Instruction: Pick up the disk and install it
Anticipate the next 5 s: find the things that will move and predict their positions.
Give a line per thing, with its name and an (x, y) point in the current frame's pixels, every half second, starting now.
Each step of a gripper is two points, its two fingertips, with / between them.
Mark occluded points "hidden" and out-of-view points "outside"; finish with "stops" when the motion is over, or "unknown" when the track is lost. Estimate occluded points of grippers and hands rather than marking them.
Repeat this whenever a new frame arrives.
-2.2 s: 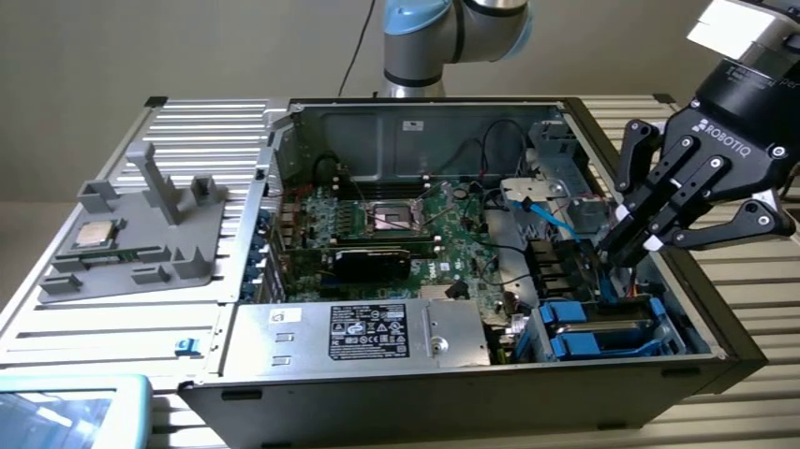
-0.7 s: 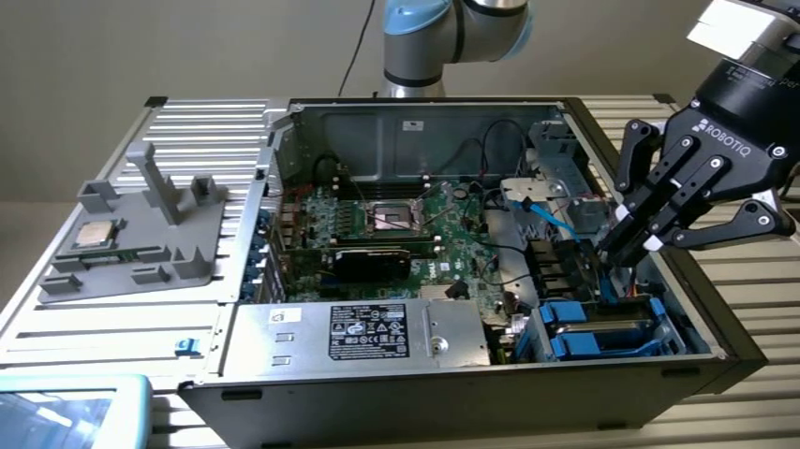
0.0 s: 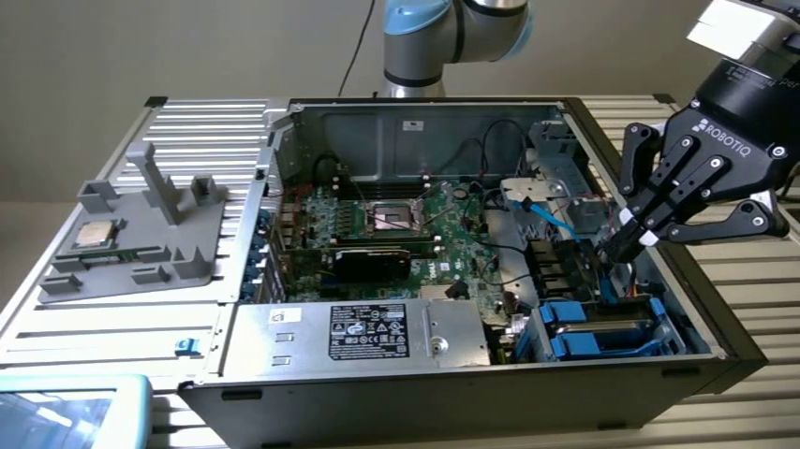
gripper: (619, 253)/(620, 254) (617, 251)/(618, 251) (617, 249)/(617, 250) (620, 250)/(620, 250) (625, 251)/(626, 252) (631, 252)/(631, 253) (636, 254)/(636, 254) (640, 255)/(641, 256) stops

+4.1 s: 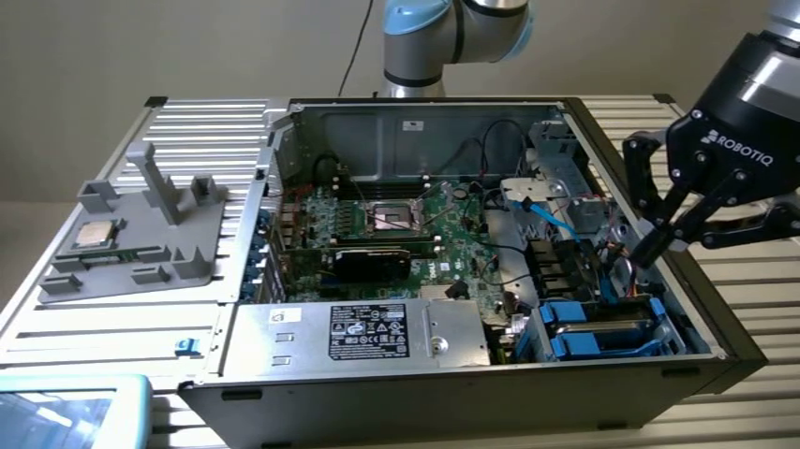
gripper: (644, 257)/(645, 257) (645, 256)/(645, 256) (645, 254)/(646, 255) (645, 253)/(646, 253) (642, 248)/(643, 249) (637, 241)/(637, 241) (633, 234)/(634, 234) (630, 229)/(631, 229) (631, 228)/(632, 228) stops

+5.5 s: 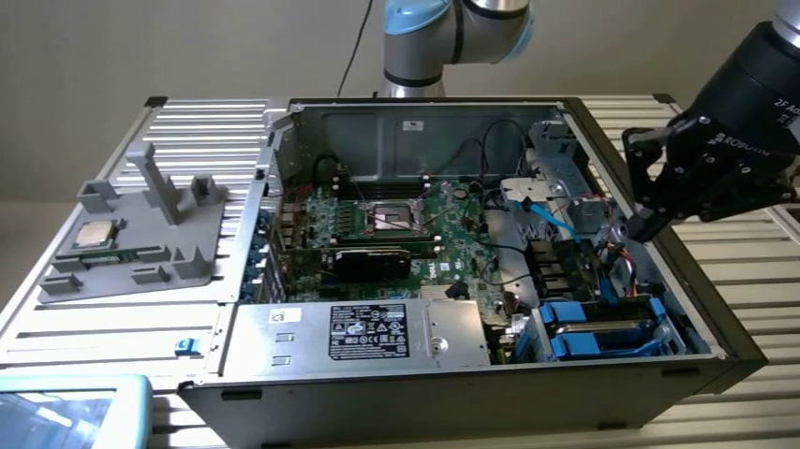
gripper: (639, 230)/(639, 230) (640, 230)/(640, 230) (642, 229)/(642, 229) (642, 229)/(643, 229) (634, 231)/(635, 231) (628, 237)/(629, 237) (624, 248)/(625, 248) (620, 260)/(621, 260) (617, 271)/(618, 271) (615, 276)/(615, 276) (613, 280)/(614, 280)

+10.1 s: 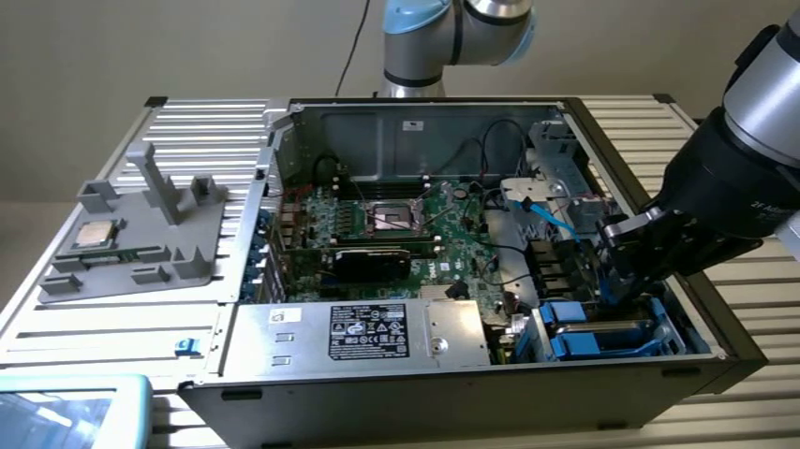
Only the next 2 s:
gripper: (624, 287)/(625, 287) (631, 280)/(632, 280) (637, 268)/(638, 268) (636, 254)/(637, 254) (635, 244)/(635, 244)

